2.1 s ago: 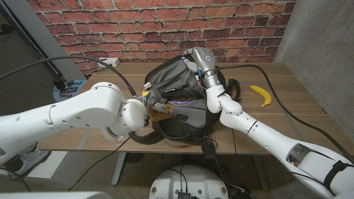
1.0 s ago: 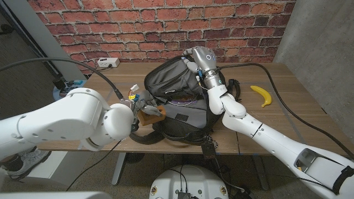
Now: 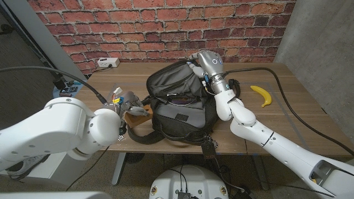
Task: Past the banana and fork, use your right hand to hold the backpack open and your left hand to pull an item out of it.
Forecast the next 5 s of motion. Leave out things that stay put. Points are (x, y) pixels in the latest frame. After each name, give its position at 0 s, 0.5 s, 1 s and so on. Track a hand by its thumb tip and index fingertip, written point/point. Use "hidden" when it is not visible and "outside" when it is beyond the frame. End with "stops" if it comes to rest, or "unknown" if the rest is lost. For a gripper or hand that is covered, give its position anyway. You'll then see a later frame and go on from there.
orange toy brick: (138, 116) (134, 112) (130, 108) (124, 105) (120, 103) (117, 101) (118, 100) (120, 98) (120, 97) (121, 96) (123, 95)
left robot hand: (148, 114)/(143, 105) (144, 111)/(139, 102) (139, 106)/(134, 98) (134, 102)/(129, 95) (129, 100)/(122, 93) (125, 99)/(119, 91) (126, 97)/(118, 90) (127, 95)/(120, 87) (127, 94)/(120, 87) (128, 93)/(121, 86) (130, 92)/(123, 85)
right robot hand: (188, 63)/(189, 58) (191, 64)/(192, 59) (193, 65)/(195, 61) (196, 66)/(197, 63) (198, 68)/(200, 64) (201, 70)/(202, 66) (203, 71)/(204, 67) (204, 72)/(206, 68) (206, 74)/(207, 71) (207, 77)/(209, 73) (209, 81)/(210, 77)

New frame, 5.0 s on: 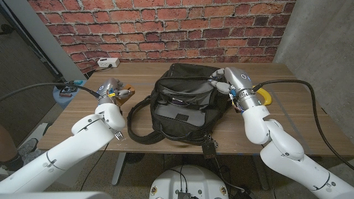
orange toy brick: (123, 95) (125, 93) (126, 93) (126, 92) (126, 92) (125, 92) (124, 92) (124, 91) (123, 90) (121, 90) (119, 89)
right robot hand: (209, 81)/(210, 77) (210, 83)/(211, 79) (210, 87)/(211, 81) (211, 90)/(212, 84) (211, 93)/(212, 88) (213, 96)/(215, 90) (218, 96)/(217, 91) (221, 95)/(219, 90) (221, 91)/(219, 87) (220, 87)/(219, 83) (219, 82)/(218, 78)

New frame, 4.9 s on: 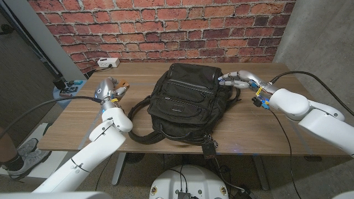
right robot hand: (219, 83)/(218, 78) (218, 80)/(218, 75) (219, 77)/(218, 73) (221, 74)/(220, 70) (224, 70)/(224, 66) (229, 67)/(229, 63) (235, 65)/(234, 62) (241, 65)/(240, 62) (244, 66)/(243, 63) (245, 68)/(244, 65) (246, 69)/(245, 66)

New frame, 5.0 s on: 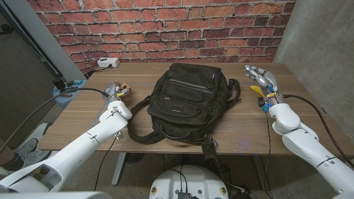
orange toy brick: (122, 92) (130, 92) stops
left robot hand: (129, 90)/(120, 84) (129, 89)/(121, 83) (129, 87)/(121, 83) (130, 84)/(123, 82) (131, 81)/(125, 80) (131, 79)/(127, 79) (131, 77)/(128, 77) (132, 76)/(130, 75) (133, 76)/(132, 75) (135, 77)/(133, 75) (136, 77)/(135, 75)
right robot hand: (246, 69)/(245, 66) (247, 70)/(247, 67) (247, 71)/(246, 68) (246, 73)/(246, 70) (246, 74)/(245, 71) (244, 75)/(244, 72) (243, 75)/(244, 72) (241, 75)/(243, 71) stops

